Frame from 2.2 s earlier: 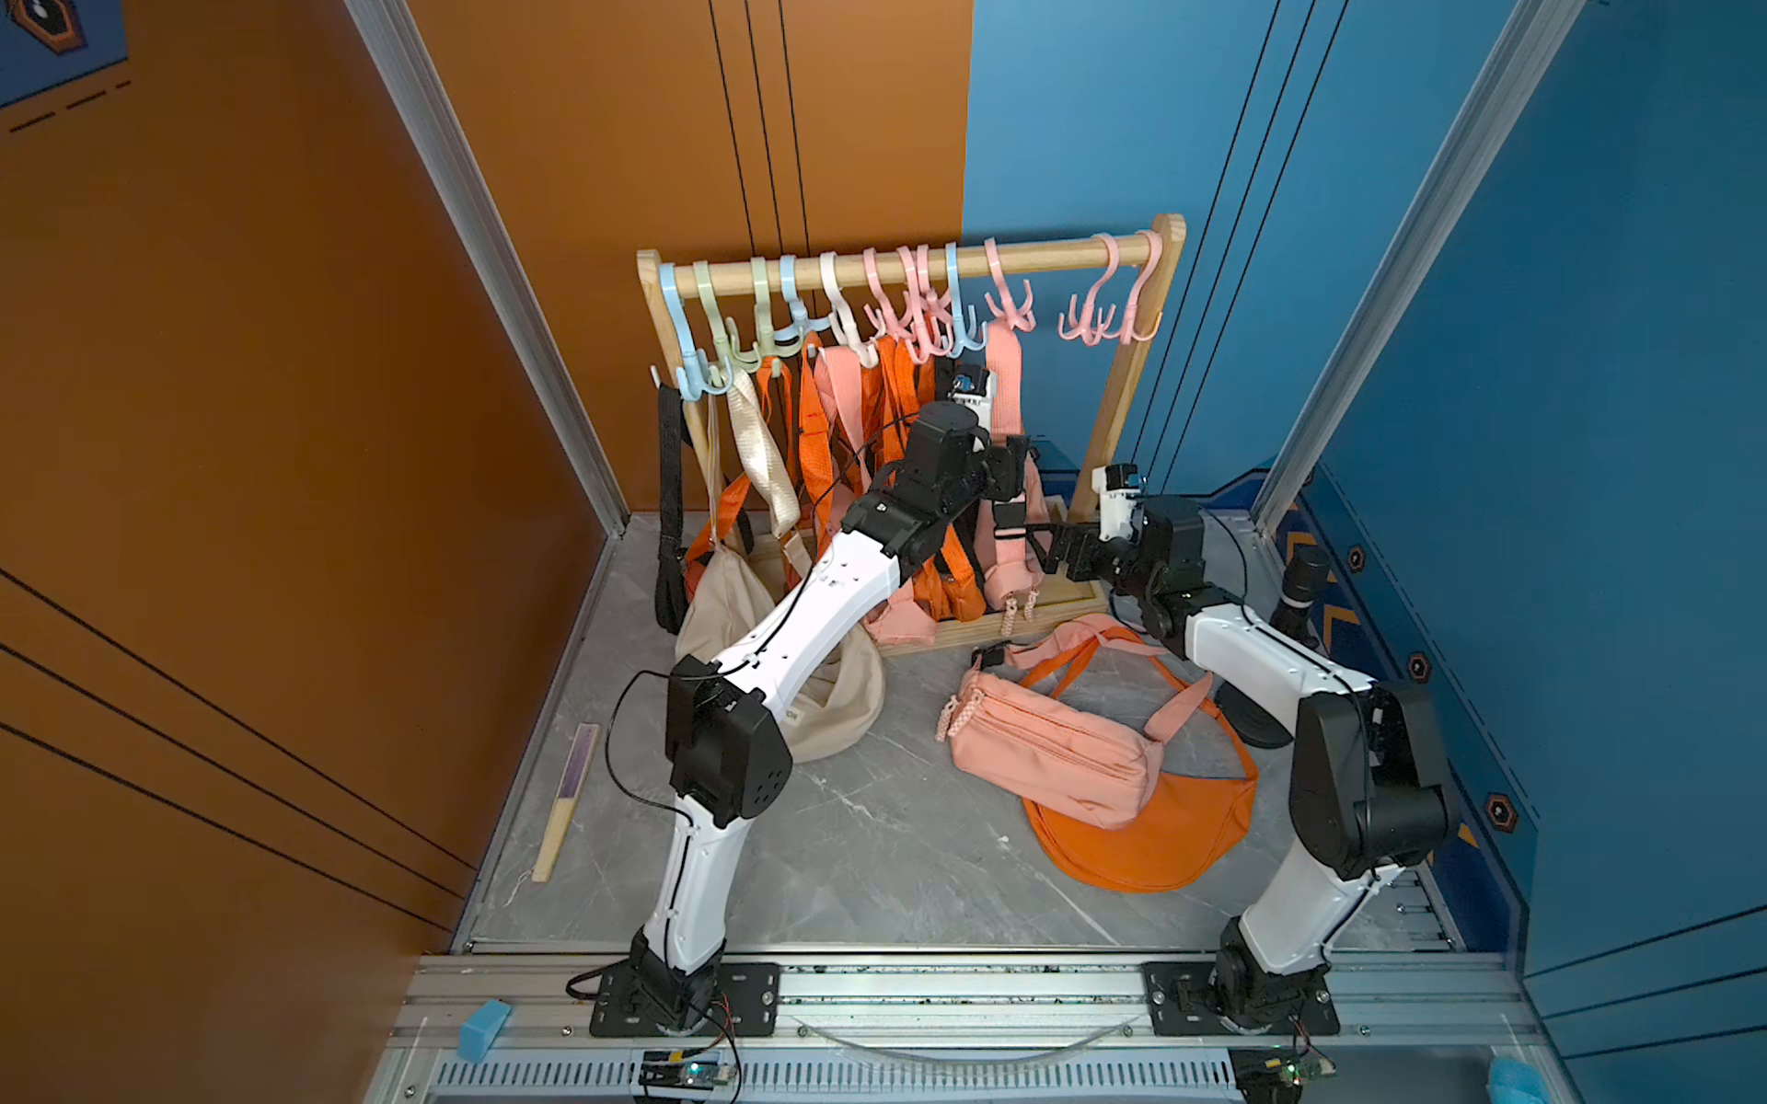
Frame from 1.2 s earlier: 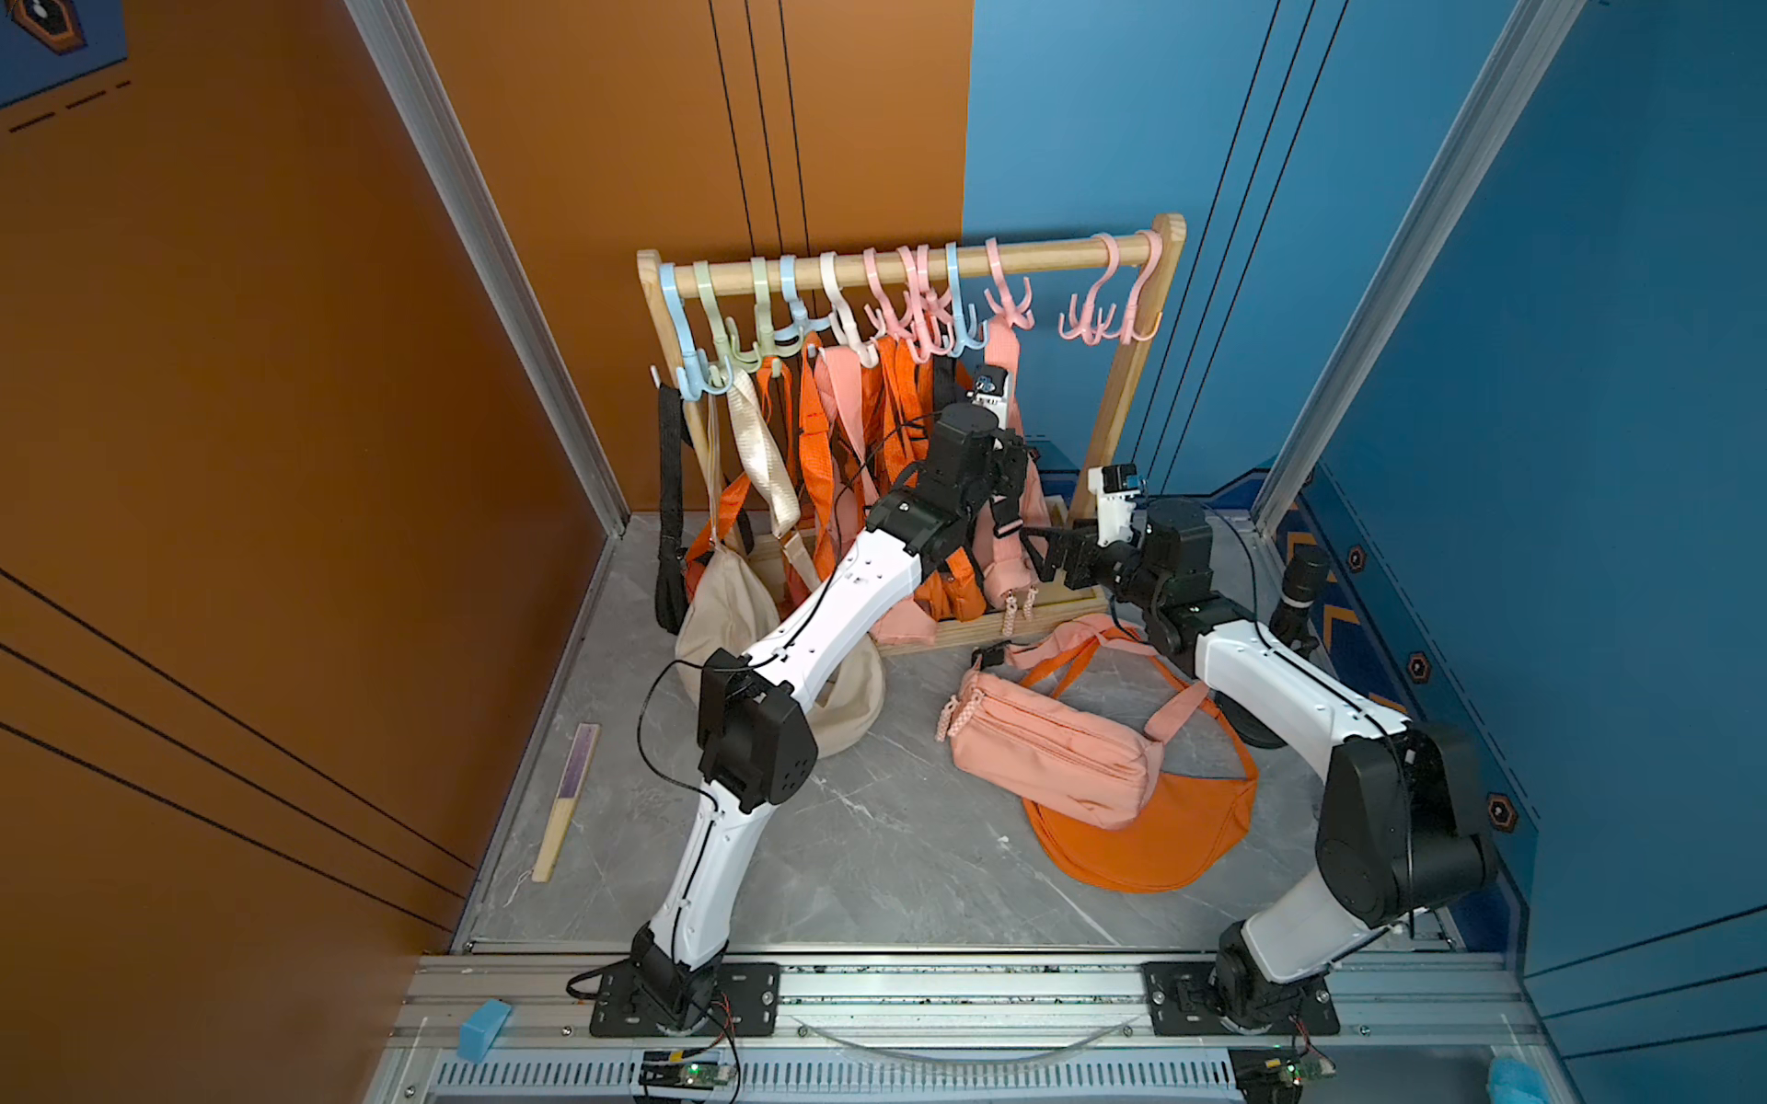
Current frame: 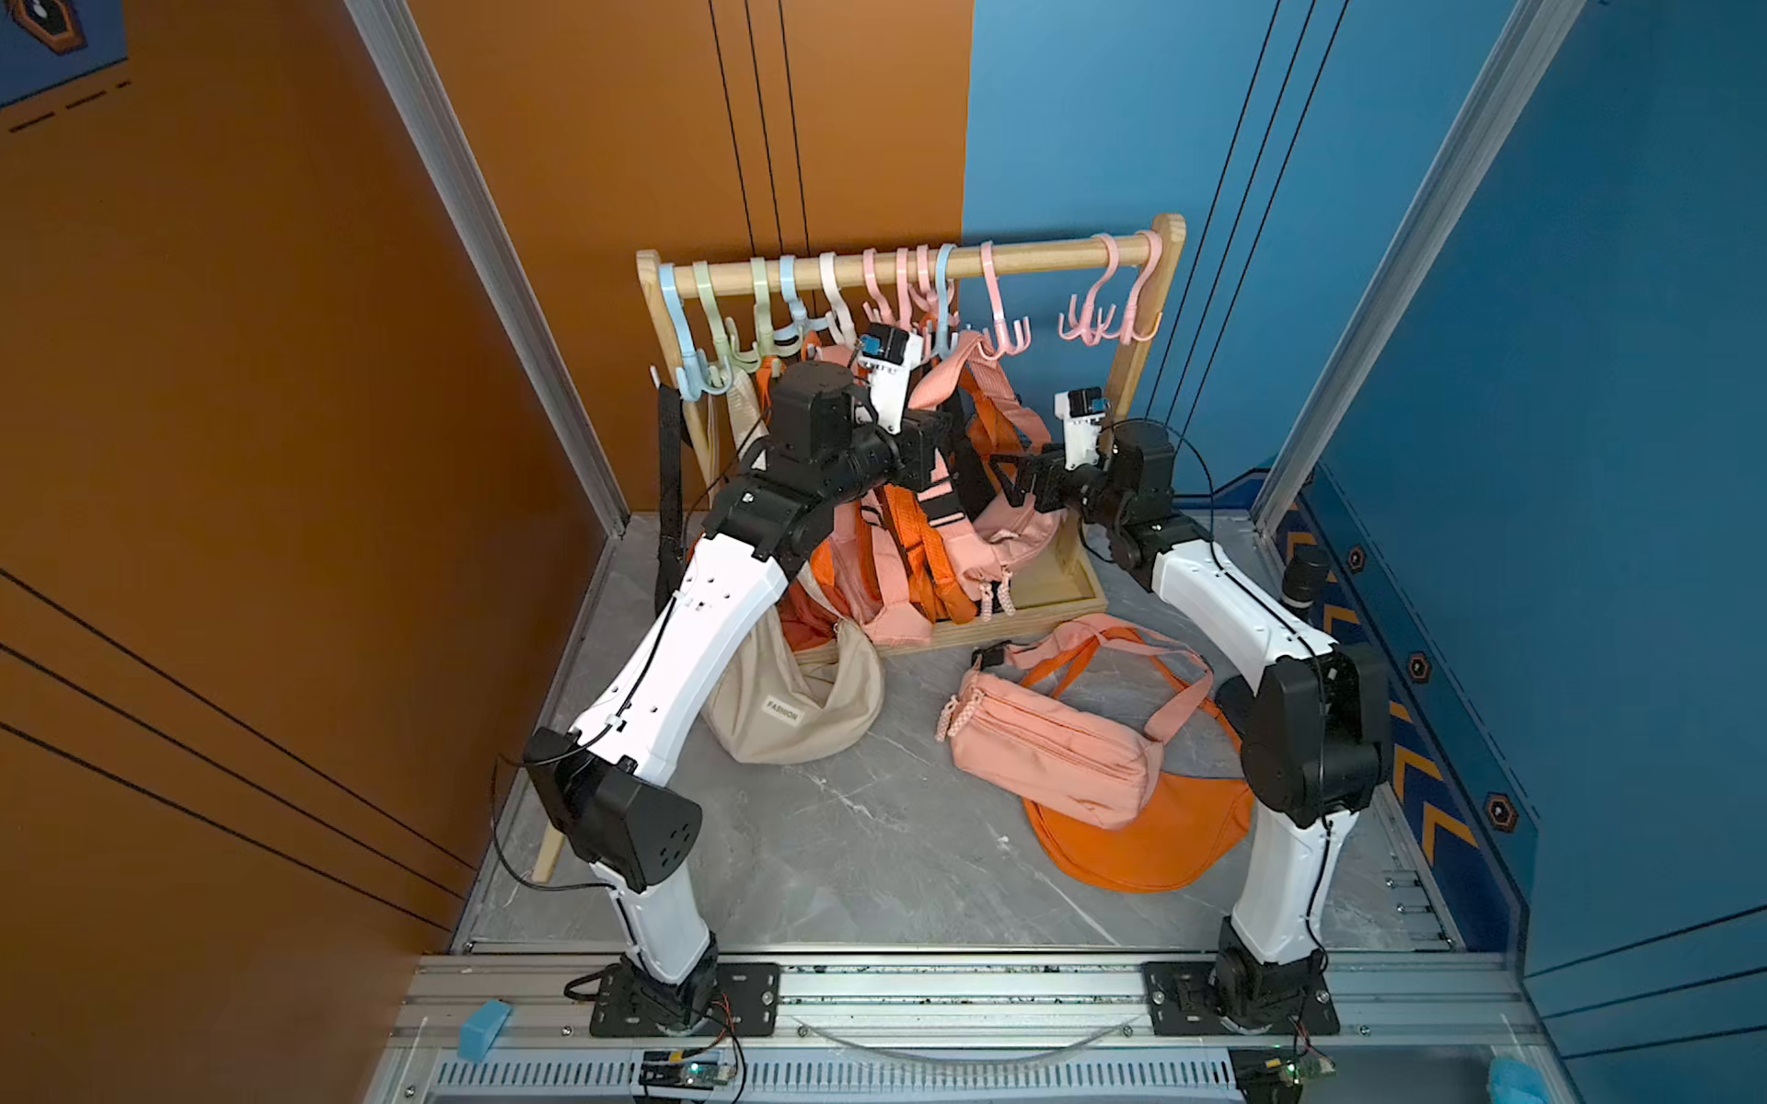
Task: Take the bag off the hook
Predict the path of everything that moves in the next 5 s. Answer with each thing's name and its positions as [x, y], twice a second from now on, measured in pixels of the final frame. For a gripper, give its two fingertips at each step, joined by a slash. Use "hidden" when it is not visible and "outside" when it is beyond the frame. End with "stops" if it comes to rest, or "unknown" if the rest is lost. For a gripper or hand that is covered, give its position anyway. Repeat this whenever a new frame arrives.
pink waist bag: [986, 508] [983, 508] [986, 505] [986, 504] [988, 502] [998, 505] [1005, 513] [1005, 524] [1021, 602] [1038, 687] [1046, 768]
left gripper: [941, 431]/[939, 447] [919, 428]/[917, 444] [919, 428]/[917, 444] [921, 435]/[918, 452] [924, 442]/[921, 458] [940, 427]/[936, 444] [956, 404]/[951, 421] [953, 400]/[947, 417] [945, 510]/[940, 525] [939, 616]/[934, 630] [933, 706]/[927, 720]
right gripper: [997, 458]/[1011, 500] [1002, 469]/[1016, 511] [1008, 455]/[1027, 497] [1002, 443]/[1021, 485] [1003, 432]/[1021, 471] [1031, 434]/[1043, 459] [1052, 454]/[1059, 470] [1066, 477]/[1071, 491] [1136, 551]/[1142, 567] [1185, 632]/[1190, 649] [1192, 715]/[1198, 731]

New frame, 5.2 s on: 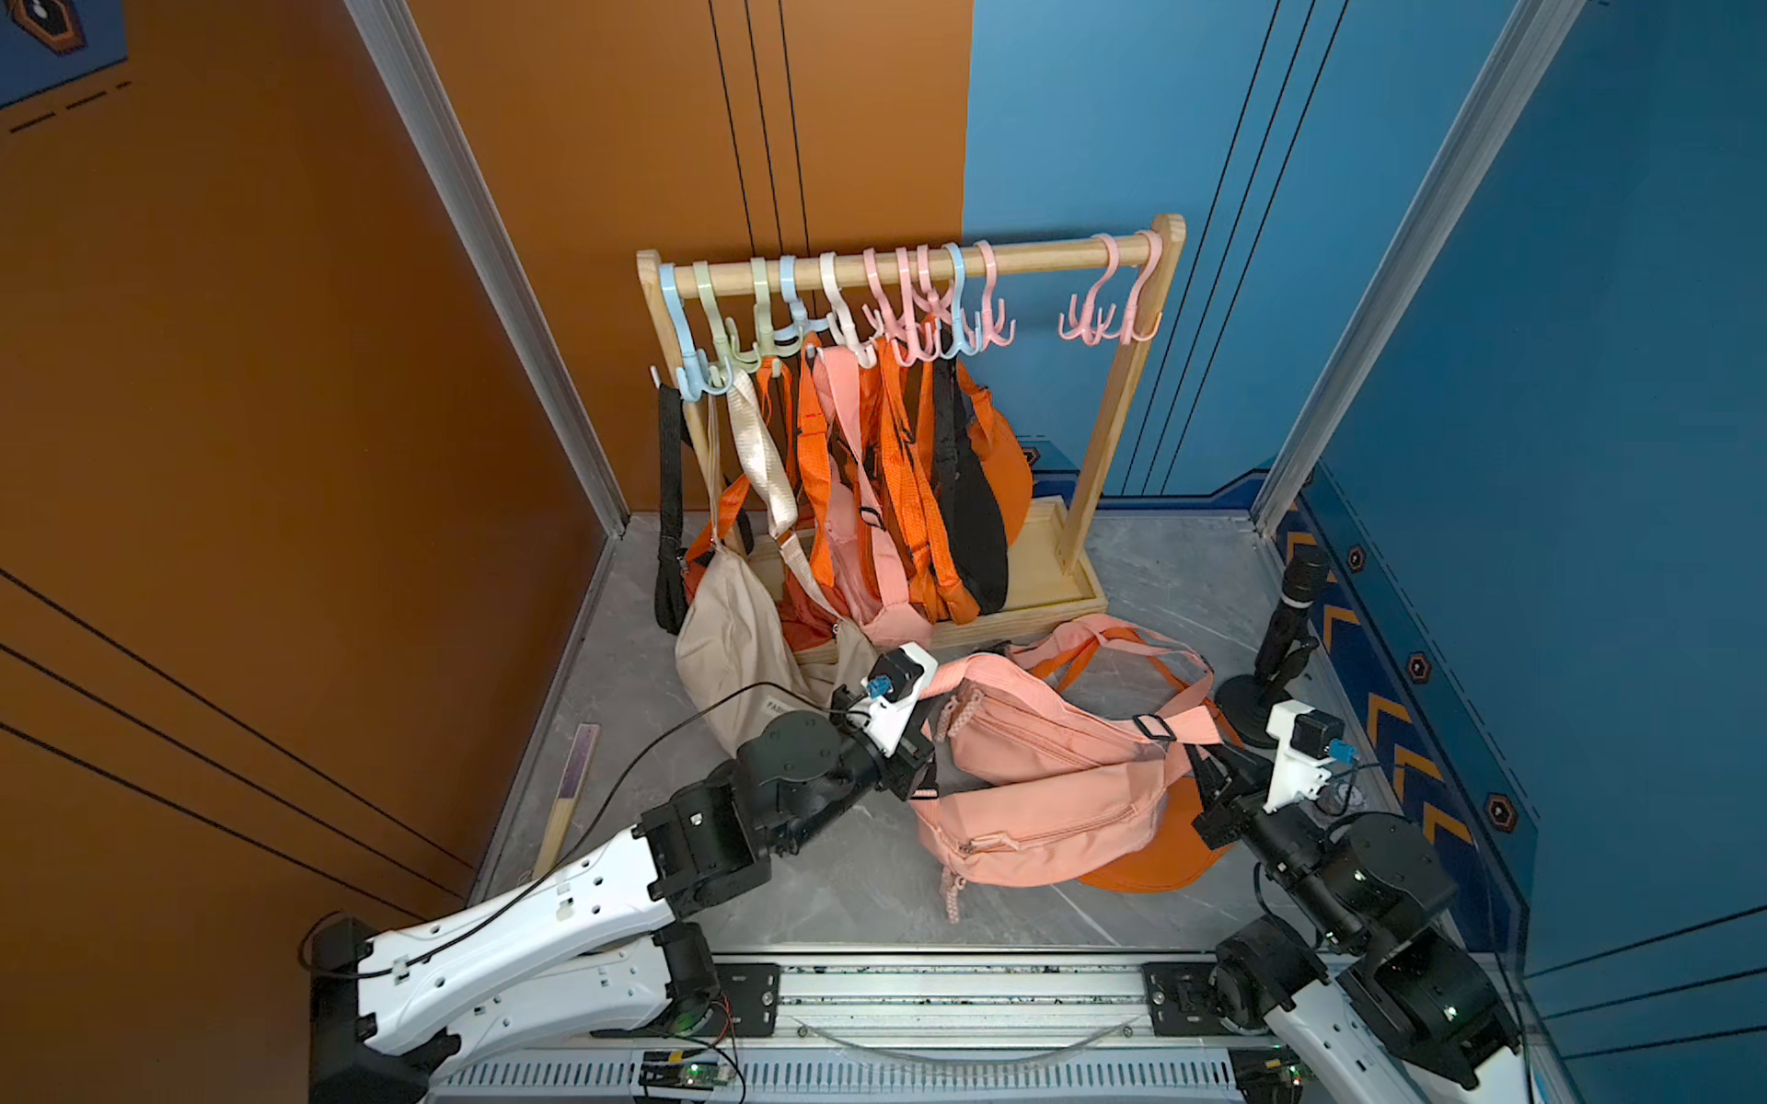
pink waist bag: [1049, 800] [1046, 763] [1043, 749] stops
left gripper: [931, 742]/[925, 756] [977, 671]/[972, 684] [1018, 645]/[1012, 659] [1033, 643]/[1028, 657] [1049, 648]/[1036, 675] [1043, 636]/[1021, 682] [994, 574]/[973, 628] [956, 502]/[939, 552] [980, 463]/[963, 498] [978, 421]/[959, 446] [972, 416]/[952, 441]
right gripper: [1196, 748]/[1201, 765] [1178, 719]/[1178, 737] [1163, 708]/[1161, 725] [1147, 702]/[1144, 720] [1137, 682]/[1129, 713] [1138, 666]/[1127, 708] [1135, 664]/[1127, 710] [1129, 665]/[1124, 716] [1127, 665]/[1122, 718] stops

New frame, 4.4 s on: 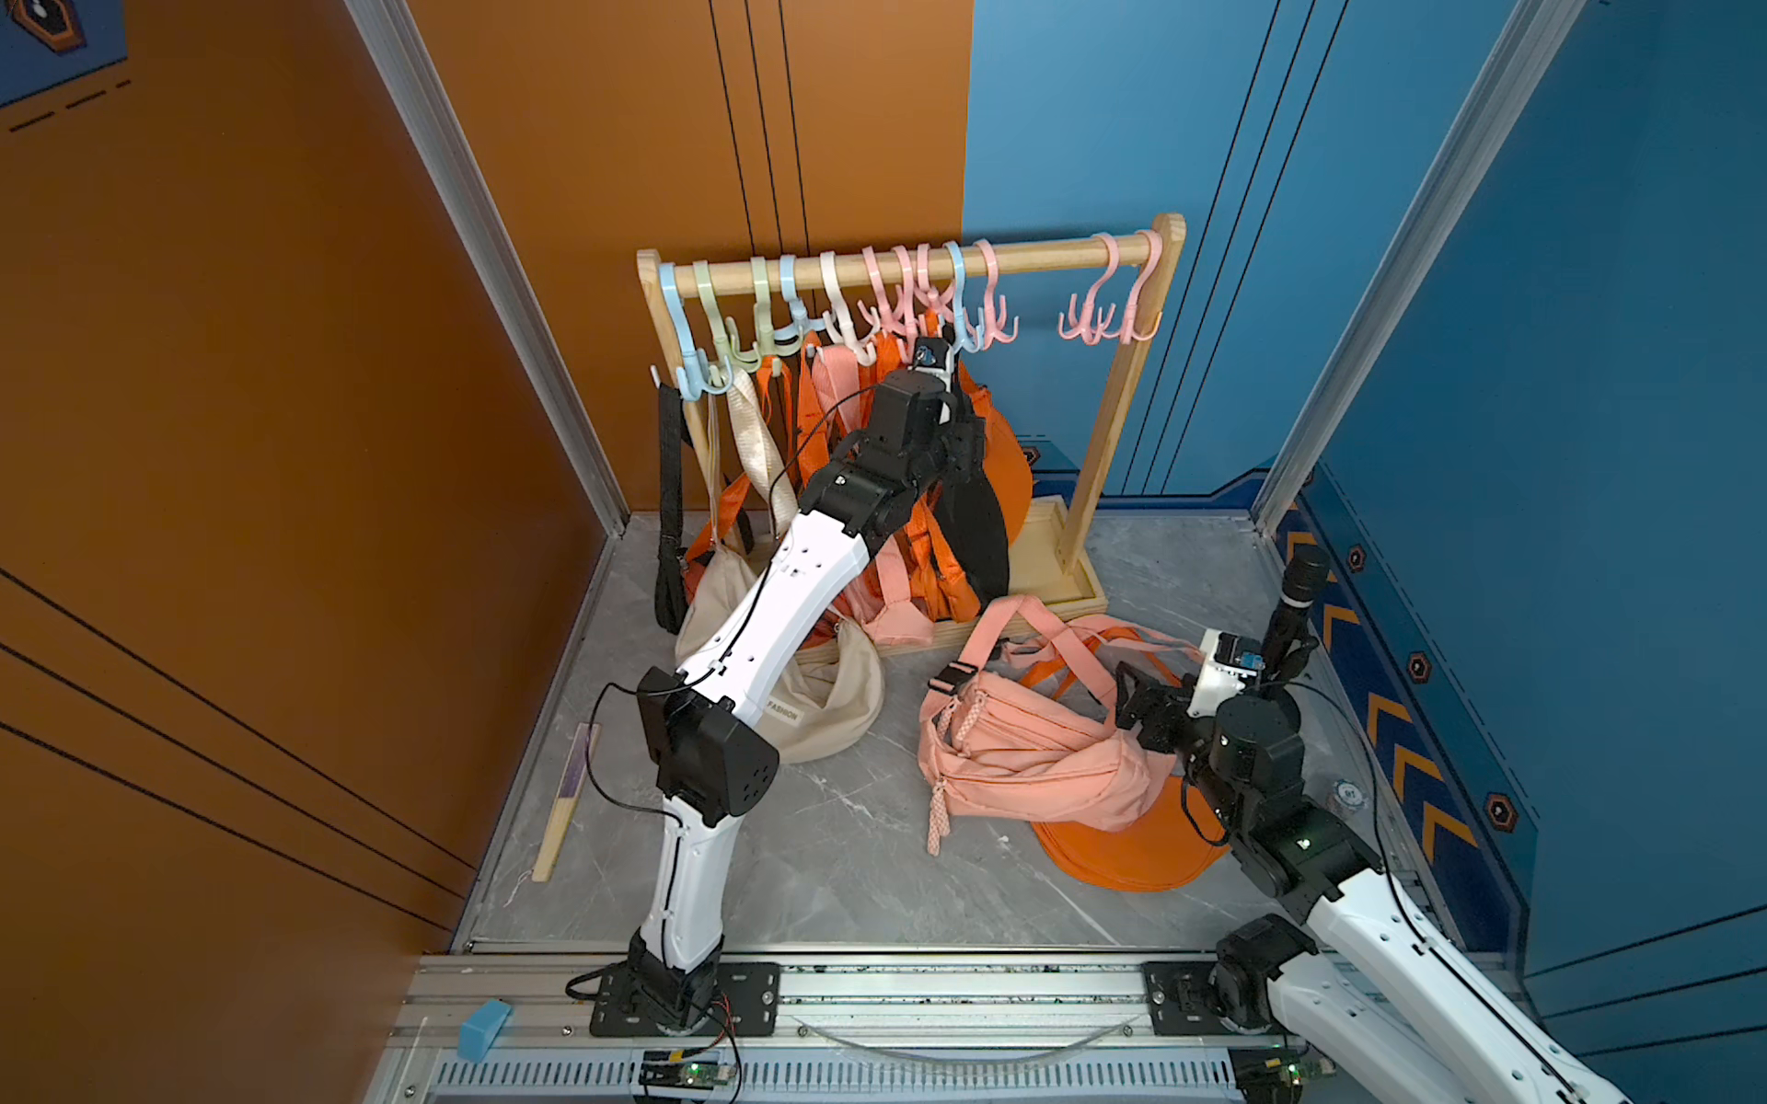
black crescent bag: [969, 508] [971, 508] [970, 507] [964, 504] [959, 501] [955, 500] [968, 502] [1005, 510] [1028, 515] [1015, 510] [1010, 505]
light blue hook: [958, 304] [960, 300] [960, 299] [960, 301] [959, 302] [957, 304] [969, 301] [1010, 293] [1072, 293] [1059, 295] [1054, 295]
pink hook: [991, 295] [993, 294] [993, 293] [991, 295] [990, 297] [988, 298] [992, 297] [1002, 293] [1066, 293] stops
left gripper: [980, 422]/[961, 447] [973, 417]/[954, 442] [964, 417]/[946, 443] [951, 426]/[934, 457] [937, 435]/[922, 471] [927, 443]/[913, 481] [960, 441]/[946, 480] [1064, 431]/[1050, 473] [1089, 466]/[1069, 500] [1074, 525]/[1049, 567] [1035, 569]/[1008, 613]
right gripper: [1121, 665]/[1118, 718] [1116, 667]/[1115, 719] [1098, 645]/[1100, 697] [1055, 577]/[1061, 628] [1012, 509]/[1023, 559] [973, 448]/[988, 497] [998, 427]/[1011, 477] [1134, 459]/[1137, 519] [1164, 474]/[1164, 535] [1091, 444]/[1097, 504] [1036, 408]/[1042, 462]

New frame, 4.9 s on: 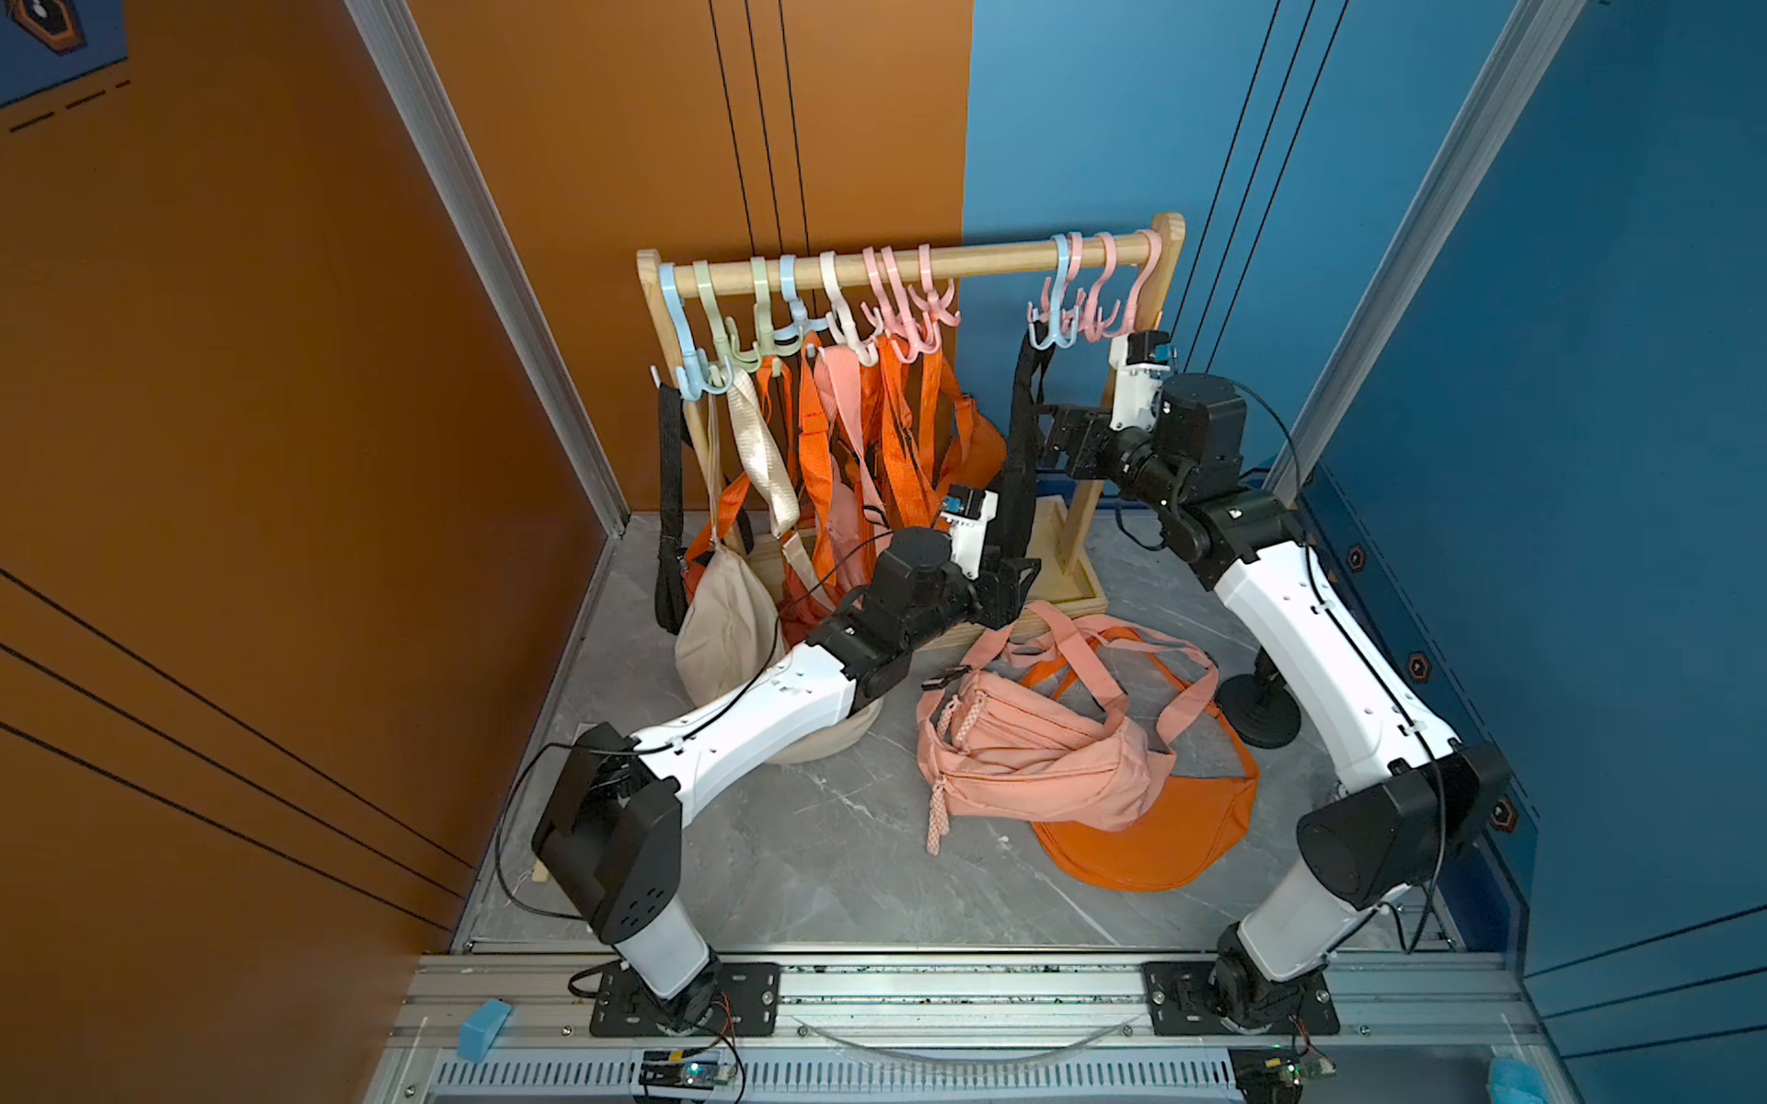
left gripper: [1041, 566]/[1013, 610] [997, 586]/[974, 635] [975, 602]/[956, 651] [959, 615]/[944, 665] [962, 587]/[951, 632] [979, 531]/[971, 566] [1003, 482]/[996, 509] [1038, 469]/[1027, 490] [1065, 463]/[1052, 479] stops
right gripper: [1041, 408]/[1046, 464] [1004, 406]/[1012, 452] [991, 413]/[1001, 451] [983, 422]/[996, 452] [1012, 430]/[1023, 455] [1064, 437]/[1070, 459] [1098, 453]/[1101, 470] [1096, 468]/[1099, 484] [1092, 478]/[1094, 495] stops

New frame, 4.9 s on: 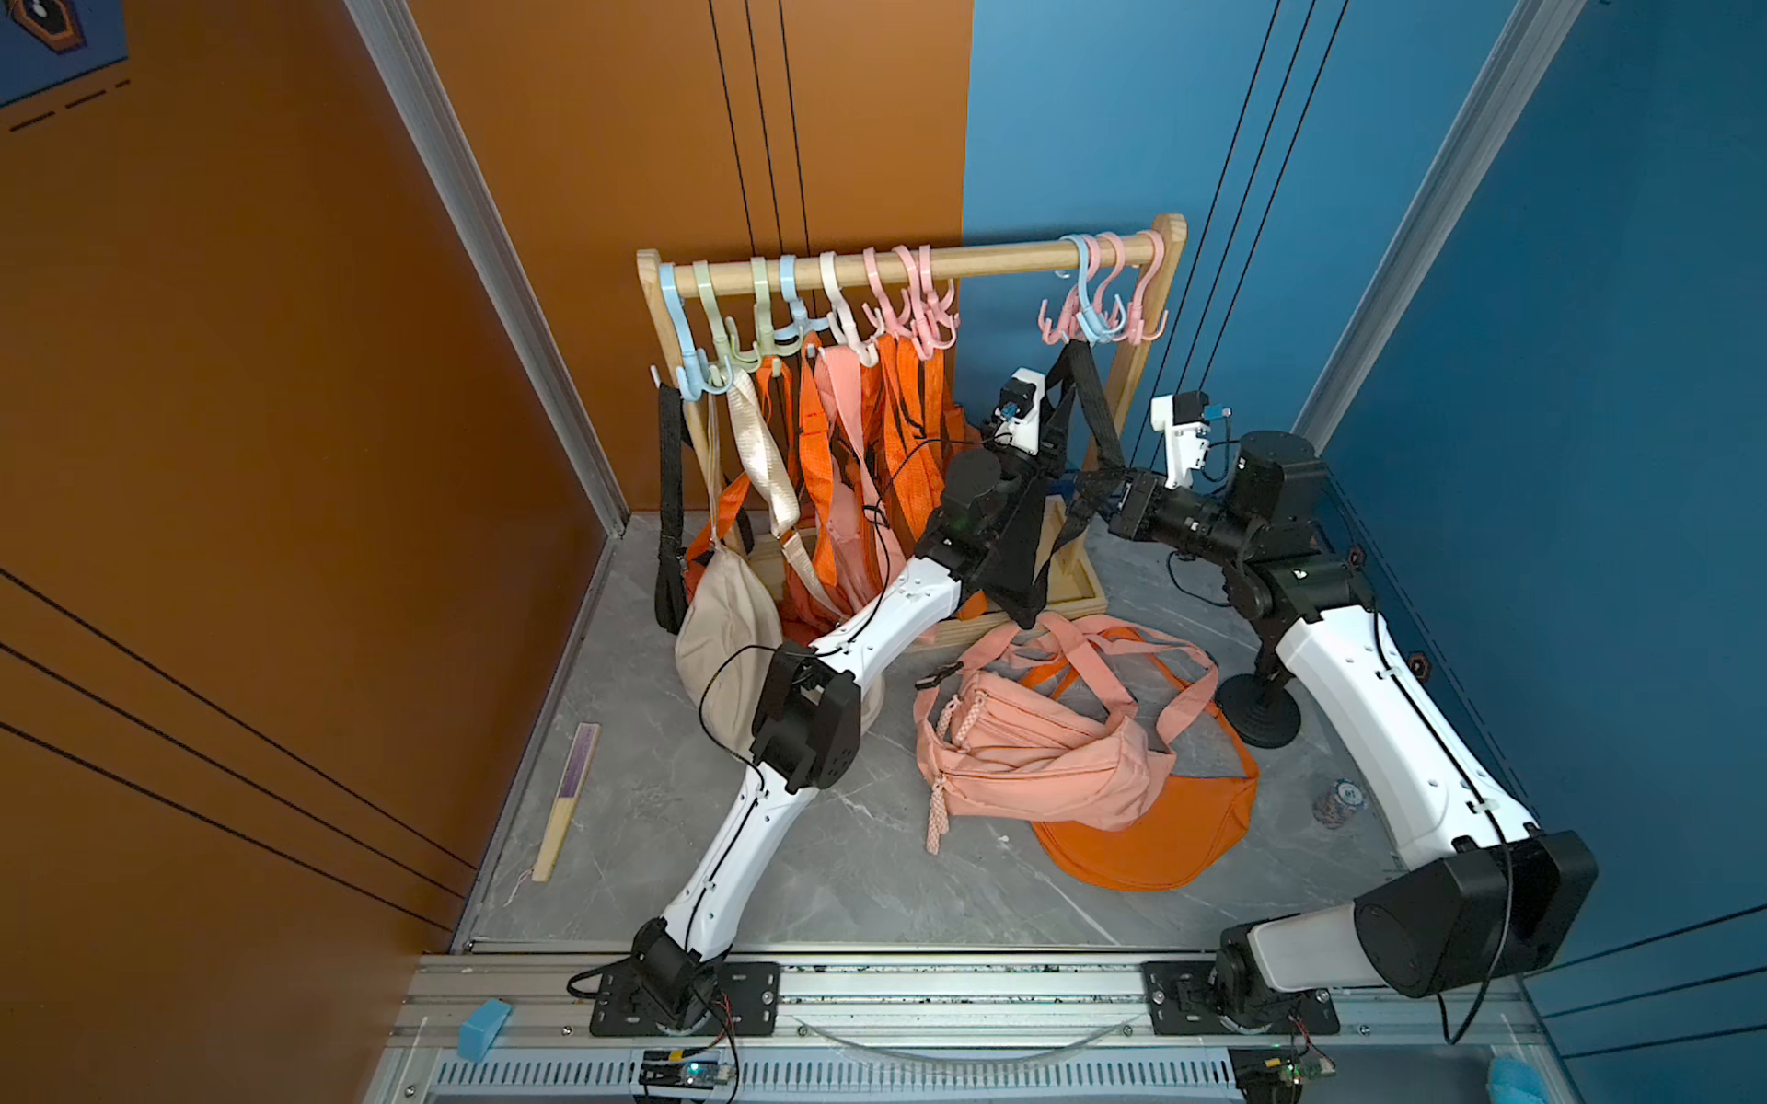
black crescent bag: [1033, 519] [1040, 511] [1045, 505] [1036, 509] [1029, 561] [1027, 672] [1024, 784] [1022, 795] [1005, 784] [1011, 798] [1013, 800]
left gripper: [1057, 461]/[1049, 472] [1041, 439]/[1032, 452] [1021, 425]/[1013, 439] [990, 450]/[981, 464] [956, 530]/[948, 544] [932, 656]/[925, 669] [908, 781]/[903, 795] [918, 774]/[912, 788] [925, 718]/[919, 731] [953, 693]/[947, 707] [975, 687]/[969, 701]
right gripper: [1082, 483]/[1085, 500] [1088, 475]/[1091, 492] [1093, 463]/[1096, 480] [1089, 445]/[1092, 461] [1091, 490]/[1094, 506] [1123, 593]/[1125, 609] [1154, 696]/[1157, 712] [1161, 691]/[1164, 707] [1126, 646]/[1126, 662] [1129, 624]/[1129, 640] [1121, 627]/[1121, 643]

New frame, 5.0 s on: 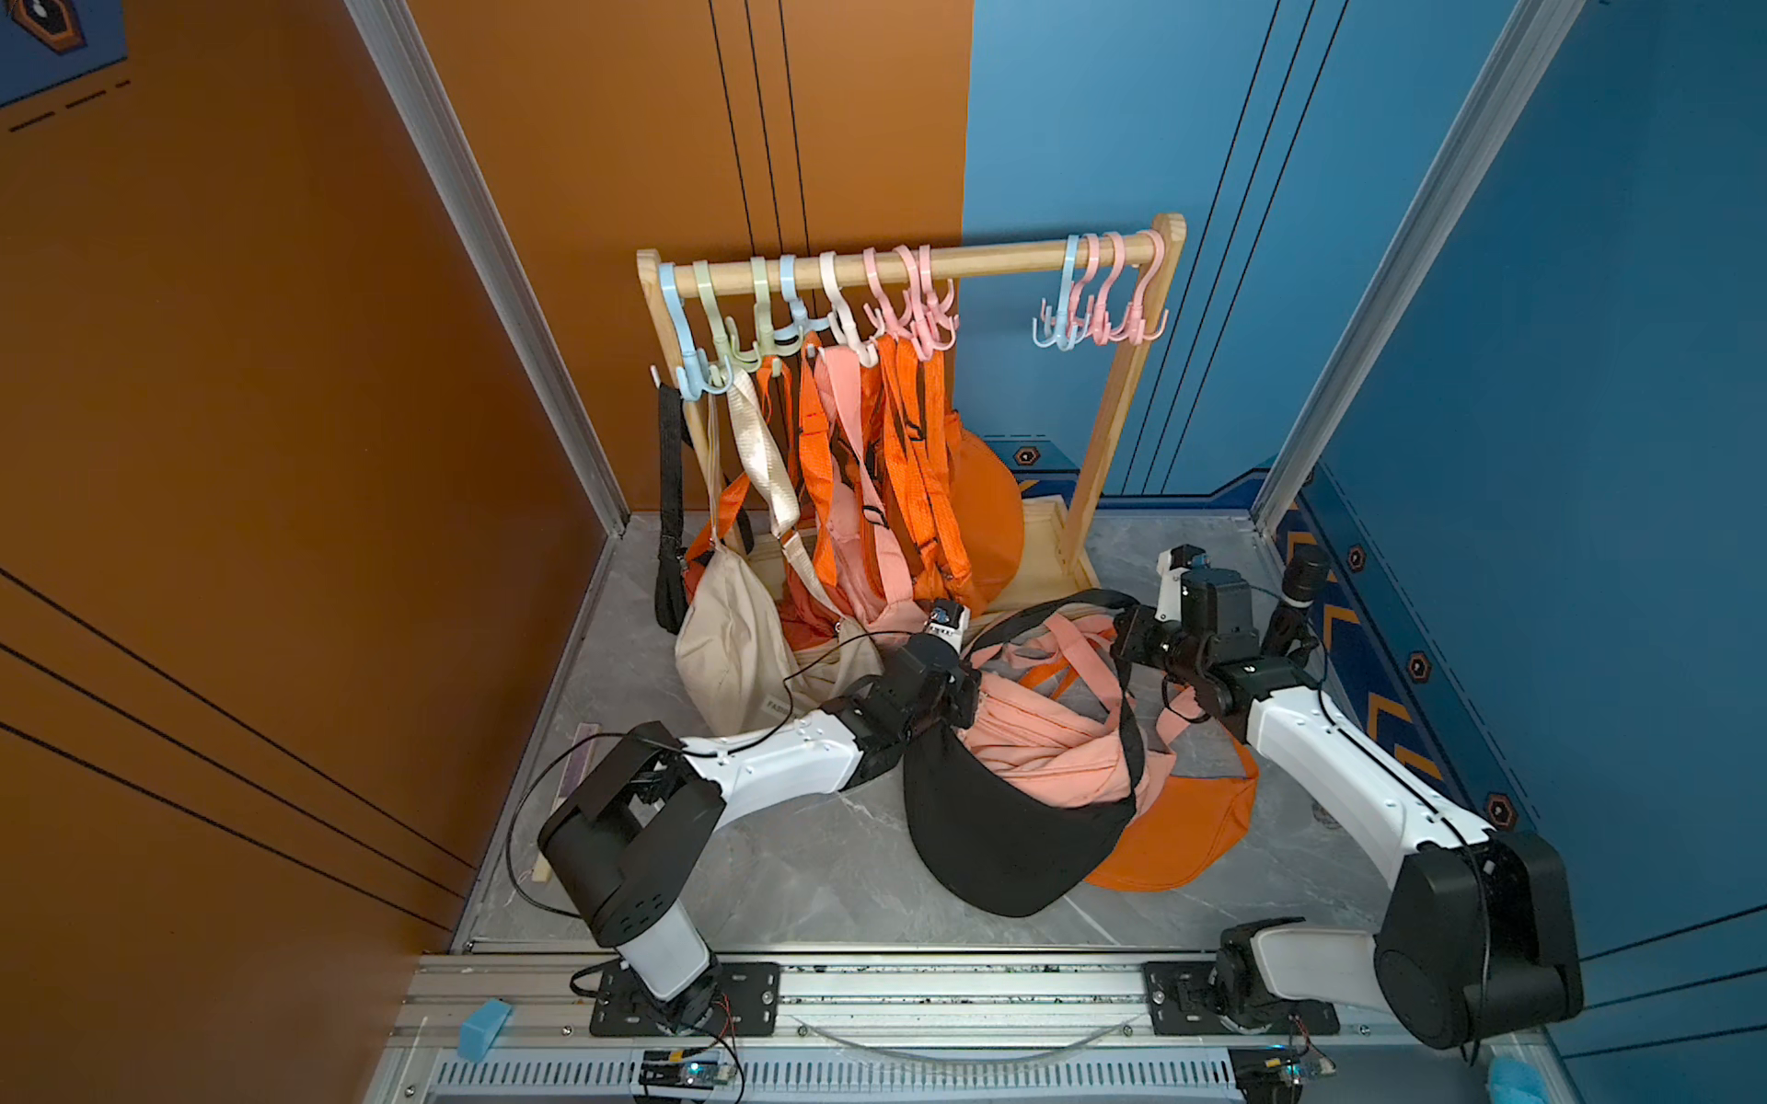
orange crescent bag: [972, 513] [972, 513] [972, 513] [972, 513] [972, 513] [972, 513] [972, 513] [973, 515] [984, 529] [1027, 542] [1022, 553]
pink hook: [933, 293] [933, 293] [933, 293] [933, 293] [933, 293] [933, 293] [933, 293] [935, 293] [956, 293] [1030, 295] [1032, 295]
left gripper: [975, 687]/[969, 701] [987, 673]/[973, 708] [994, 638]/[976, 688] [994, 571]/[979, 628] [992, 520]/[976, 569] [989, 473]/[970, 511] [964, 450]/[944, 483] [990, 450]/[971, 480] [1043, 451]/[1024, 484] [1096, 486]/[1076, 519] [1091, 548]/[1070, 586]
right gripper: [1121, 627]/[1121, 643] [1109, 614]/[1111, 647] [1102, 611]/[1106, 653] [1102, 619]/[1109, 666] [1096, 631]/[1105, 679] [1089, 643]/[1100, 693] [1071, 651]/[1082, 698] [1069, 645]/[1080, 692] [1080, 642]/[1091, 690] [1116, 630]/[1126, 684] [1118, 569]/[1126, 622]

